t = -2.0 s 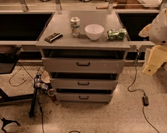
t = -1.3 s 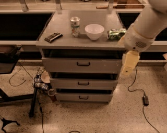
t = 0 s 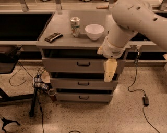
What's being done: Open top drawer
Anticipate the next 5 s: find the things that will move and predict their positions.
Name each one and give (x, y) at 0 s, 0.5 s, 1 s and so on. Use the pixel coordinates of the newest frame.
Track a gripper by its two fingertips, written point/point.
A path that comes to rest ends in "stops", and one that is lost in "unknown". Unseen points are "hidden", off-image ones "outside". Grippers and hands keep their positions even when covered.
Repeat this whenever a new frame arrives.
robot gripper with yellow fingers: (107, 81)/(98, 53) (90, 89)/(82, 62) (85, 91)/(79, 63) (83, 88)/(79, 62) (81, 84)/(79, 61) (80, 81)/(80, 60) (82, 81)/(82, 61) (84, 81)/(84, 62) (84, 82)/(84, 62) (85, 83)/(84, 63) (87, 85)/(85, 65)

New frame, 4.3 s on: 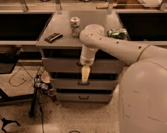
gray drawer with black handle: (83, 61) (83, 61) (83, 62) (83, 63) (83, 65) (83, 67) (83, 70) (83, 71) (83, 72) (83, 73) (83, 74)
robot gripper with yellow fingers: (84, 82)/(84, 63) (86, 84)/(85, 64) (88, 87)/(85, 66) (88, 88)/(83, 68) (90, 92)/(83, 71) (93, 95)/(83, 75) (96, 99)/(83, 79) (97, 103)/(84, 82) (97, 104)/(84, 83) (98, 106)/(84, 84) (100, 110)/(86, 86)

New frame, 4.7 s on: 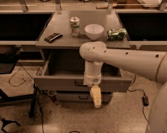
gray drawer with black handle: (83, 73) (83, 74) (83, 74) (83, 74) (83, 74) (83, 74) (83, 74) (83, 74) (83, 74) (83, 75) (83, 76)
robot gripper with yellow fingers: (98, 107)/(85, 84) (101, 112)/(87, 86) (103, 113)/(88, 85) (100, 108)/(88, 80) (93, 97)/(85, 72) (88, 90)/(83, 66) (88, 90)/(84, 67) (88, 91)/(85, 70) (92, 95)/(86, 75) (96, 99)/(87, 78) (99, 102)/(88, 81)

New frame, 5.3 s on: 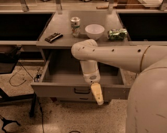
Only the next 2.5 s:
gray drawer with black handle: (83, 78) (83, 80) (82, 83) (82, 84) (82, 85) (82, 86)
robot gripper with yellow fingers: (101, 104)/(88, 82) (103, 108)/(89, 85) (105, 112)/(88, 89) (106, 112)/(89, 89) (107, 112)/(90, 89) (108, 112)/(90, 88)

